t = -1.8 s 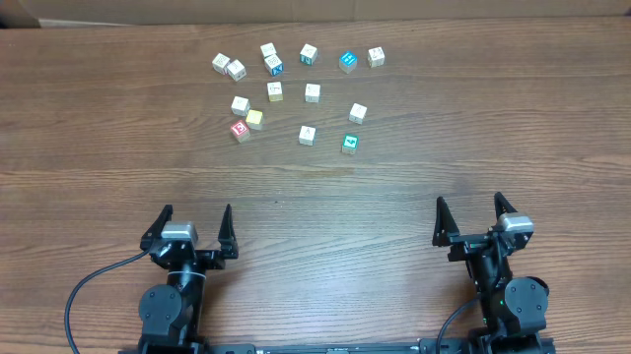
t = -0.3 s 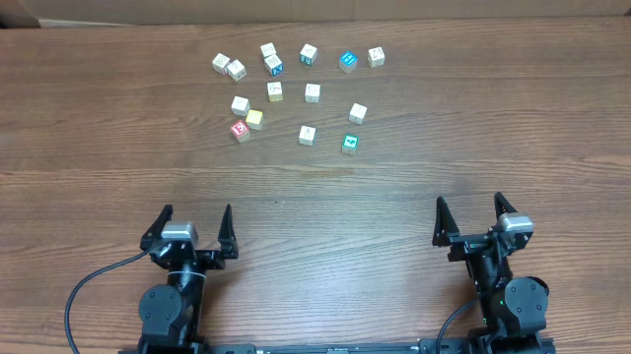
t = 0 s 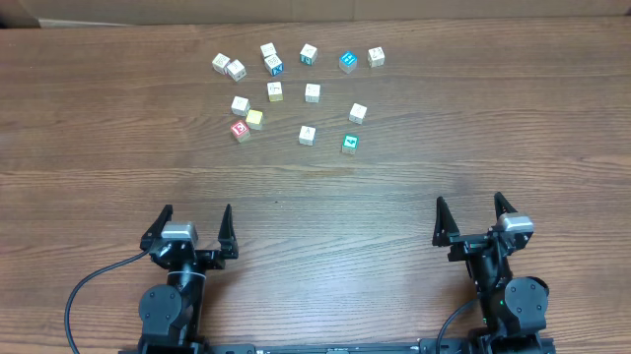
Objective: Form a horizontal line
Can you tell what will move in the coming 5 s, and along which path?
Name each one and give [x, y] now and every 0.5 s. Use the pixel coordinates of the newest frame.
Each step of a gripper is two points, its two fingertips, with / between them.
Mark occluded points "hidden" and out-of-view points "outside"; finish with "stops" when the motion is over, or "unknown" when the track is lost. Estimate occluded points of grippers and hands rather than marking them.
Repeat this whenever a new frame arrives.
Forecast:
robot's left gripper: [172, 208]/[224, 207] [172, 208]/[224, 207] [172, 208]/[224, 207] [171, 210]/[225, 217] [148, 145]/[217, 164] [148, 22]/[222, 41] [184, 15]/[242, 25] [232, 62]/[242, 63] [241, 114]/[263, 115] [246, 115]/[269, 116] [246, 112]/[269, 112]

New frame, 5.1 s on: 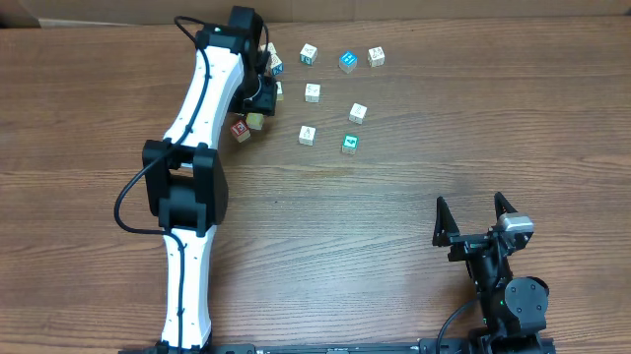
yellow-topped wooden block: [254, 120] [256, 121] [258, 122] [260, 122] [259, 116] [245, 113] [270, 145] [301, 176] [311, 189] [308, 187] [305, 185]
robot's left gripper: [248, 111]/[271, 112] [249, 113]/[273, 115] [253, 121]/[269, 122] [255, 122]/[267, 122] [256, 119]/[264, 119] [235, 104]/[245, 104] [264, 144]/[274, 145] [297, 175]/[306, 175] [305, 189]/[313, 188] [298, 186]/[306, 185] [291, 186]/[300, 186]

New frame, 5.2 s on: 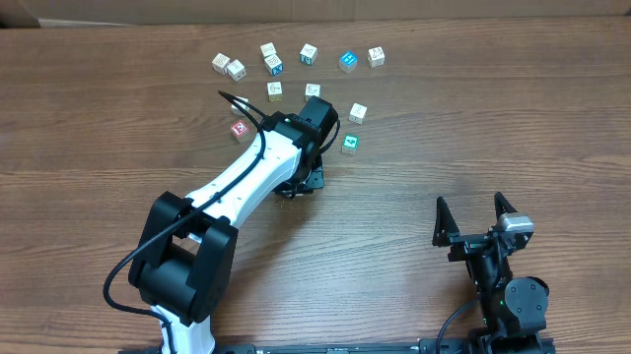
yellow-topped wooden block: [305, 185] hidden hidden [275, 192] [277, 190] [279, 187] hidden hidden [281, 188] stops
robot's left gripper: [289, 187]/[297, 187] [276, 189]/[284, 188] [263, 194]/[271, 193] [265, 195]/[273, 194] [267, 192]/[275, 191] [271, 185]/[279, 184] [276, 184]/[284, 182] [275, 188]/[284, 187] [274, 188]/[286, 187] [268, 189]/[290, 188] [267, 175]/[294, 174]

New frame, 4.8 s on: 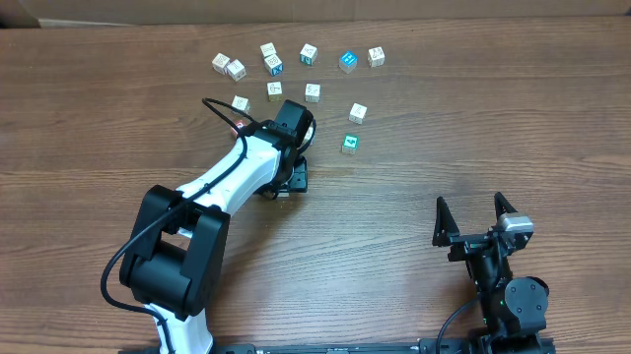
red letter block: [240, 131] hidden [240, 131] [240, 131] [240, 131] [240, 131] [239, 133] [232, 136] [233, 154] [247, 183] [255, 197]
robot's left gripper: [268, 185]/[295, 183] [257, 113]/[289, 108] [228, 99]/[264, 90] [225, 134]/[257, 126] [227, 135]/[250, 129] [230, 132]/[249, 126] [234, 129]/[246, 124] [231, 132]/[238, 129] [221, 148]/[229, 146] [248, 181]/[256, 179] [250, 194]/[257, 193]

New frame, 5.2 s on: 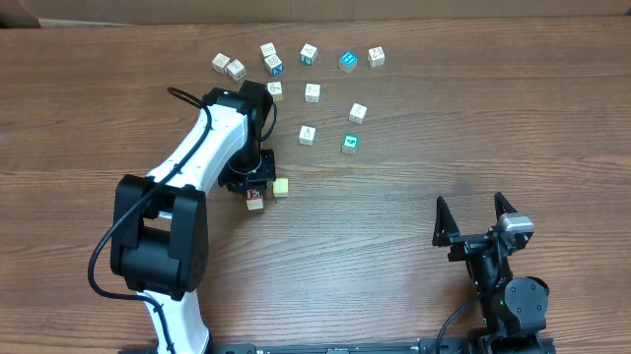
robot's left gripper: [250, 193]/[257, 192] [250, 186]/[259, 185] [245, 186]/[264, 184] [246, 185]/[263, 183] [248, 182]/[260, 180] [244, 189]/[260, 186] [249, 181]/[260, 180] [244, 190]/[260, 188] [246, 189]/[259, 187] [248, 188]/[258, 186] [246, 182]/[264, 180]

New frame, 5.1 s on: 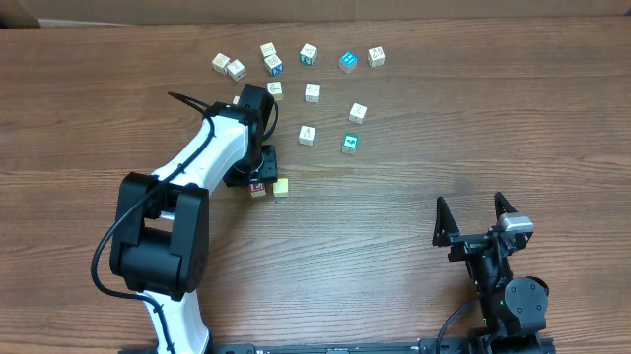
robot's left gripper: [244, 182]/[266, 179] [245, 170]/[264, 167] [241, 171]/[242, 171] [244, 175]/[245, 175] [250, 177]/[250, 177] [253, 178]/[253, 178] [246, 184]/[248, 184] [239, 186]/[240, 186] [241, 195]/[242, 194] [244, 193]/[245, 193] [245, 190]/[246, 190]

